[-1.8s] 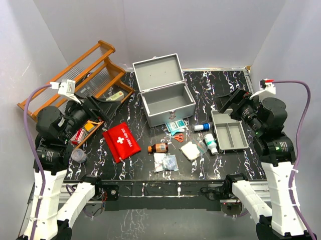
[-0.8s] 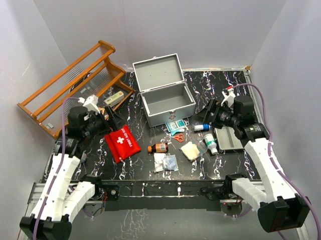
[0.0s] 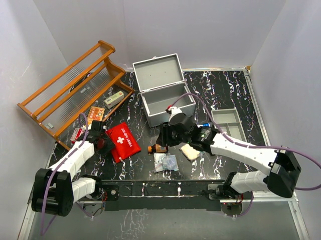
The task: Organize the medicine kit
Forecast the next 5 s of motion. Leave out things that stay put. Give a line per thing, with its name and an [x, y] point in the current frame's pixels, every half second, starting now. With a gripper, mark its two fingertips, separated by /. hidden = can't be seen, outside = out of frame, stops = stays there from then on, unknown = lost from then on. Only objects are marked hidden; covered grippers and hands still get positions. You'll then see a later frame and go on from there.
red first aid pouch: [122, 142] [123, 141] [123, 139] [124, 139] [125, 140] [125, 140] [124, 141] [123, 141] [125, 141] [130, 142] [130, 139]
robot's left gripper: [109, 151]/[113, 147] [112, 147]/[112, 146] [112, 137]/[112, 137] [114, 139]/[115, 139] [114, 140]/[115, 139] [111, 142]/[118, 138] [115, 138]/[119, 136] [116, 138]/[117, 137] [117, 139]/[119, 138] [122, 143]/[125, 141] [120, 139]/[121, 139]
robot's right gripper: [157, 141]/[163, 140] [146, 143]/[153, 141] [130, 141]/[139, 139] [119, 140]/[128, 139] [125, 139]/[132, 138] [127, 140]/[128, 140] [125, 142]/[126, 142] [126, 141]/[133, 140] [133, 140]/[136, 139] [134, 139]/[135, 139] [136, 136]/[140, 136]

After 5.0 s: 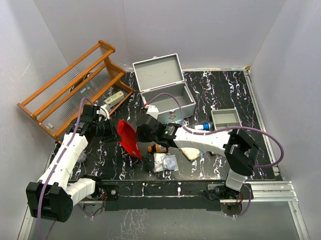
bagged cream gauze pad: [193, 150] [193, 150] hidden hidden [193, 150] [193, 150] [193, 151] [179, 144] [153, 134] [133, 127] [131, 129]
robot's left gripper: [120, 139]/[121, 138] [120, 137]/[121, 137] [124, 137]/[125, 136] [125, 137]/[126, 136] [126, 137]/[126, 136] [126, 137]/[127, 136] [126, 137]/[127, 136] [127, 135]/[128, 135] stops
robot's right gripper: [136, 136]/[140, 136] [144, 140]/[156, 138] [173, 158]/[184, 157] [172, 162]/[181, 162] [185, 151]/[194, 151] [185, 153]/[193, 151] [186, 154]/[190, 153] [177, 146]/[179, 146] [149, 135]/[150, 135] [129, 126]/[130, 126] [130, 128]/[131, 129]

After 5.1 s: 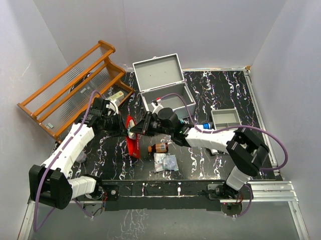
bagged cream gauze pad: [131, 130] [133, 136] [132, 139] [133, 141] [133, 141] [133, 140] hidden hidden hidden hidden hidden
robot's right gripper: [130, 129]/[132, 130] [132, 126]/[136, 127] [134, 132]/[137, 132] [133, 138]/[139, 138] [133, 131]/[137, 130] [132, 134]/[135, 134] [131, 139]/[135, 138] [132, 133]/[138, 133] [130, 137]/[135, 137] [130, 139]/[131, 139] [128, 141]/[130, 141]

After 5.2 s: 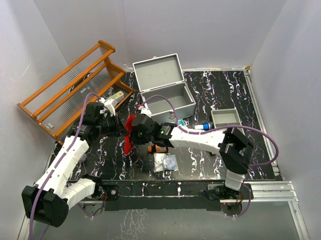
red first aid pouch: [130, 134] [130, 135] [131, 136] [132, 139] [132, 141] [132, 143] [132, 144] [133, 144] stops
bagged cream gauze pad: hidden hidden [132, 138] [132, 140] [132, 143] [132, 145] stops
clear bag of blue packets: [170, 163] [170, 163] [170, 163] [170, 163] [170, 163] [170, 163] [170, 163] [169, 162] [161, 149] [150, 138] [134, 135]
robot's left gripper: [128, 132]/[128, 132] [127, 132]/[128, 132] [126, 134]/[127, 133] [127, 137]/[128, 137] [128, 140]/[129, 139] [128, 140]/[129, 140] [128, 142]/[129, 141] [129, 141]/[130, 141] stops
robot's right gripper: [128, 141]/[130, 141] [128, 142]/[131, 142] [139, 135]/[147, 135] [165, 159]/[176, 155] [166, 162]/[175, 159] [165, 160]/[171, 159] [164, 163]/[169, 162] [166, 160]/[168, 159] [160, 149]/[161, 149] [150, 135]/[151, 134] [133, 132]/[134, 132]

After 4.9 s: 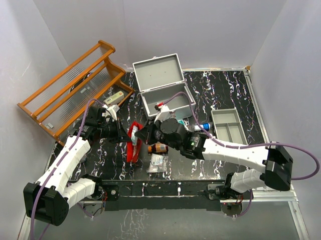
robot's right gripper: [135, 133]/[136, 133] [134, 134]/[135, 134] [136, 131]/[137, 131] [136, 134]/[139, 133] [139, 138]/[145, 136] [152, 153]/[163, 147] [159, 165]/[167, 159] [159, 168]/[165, 163] [162, 164]/[163, 163] [170, 161]/[171, 161] [163, 155]/[173, 153]

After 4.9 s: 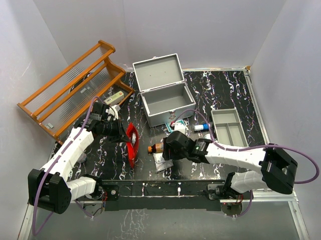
red first aid pouch: [132, 145] [132, 144] [132, 143] [132, 143] [132, 143] [132, 142] [132, 140] stops
clear bag of white packets: [162, 161] [162, 161] [166, 158] [174, 153] [176, 152] [174, 151] [166, 144] [151, 138] [136, 132] [132, 130] hidden
brown medicine bottle with orange cap: [159, 148] [159, 148] [158, 143] [157, 133] [157, 128] [157, 128] [157, 128] hidden hidden hidden hidden
robot's right gripper: [163, 155]/[173, 154] [159, 158]/[167, 154] [161, 152]/[171, 150] [172, 142]/[184, 145] [175, 144]/[185, 140] [175, 148]/[181, 146] [174, 144]/[176, 144] [158, 132]/[160, 132] [142, 129]/[143, 130] [142, 129]/[144, 130] [137, 129]/[138, 130]

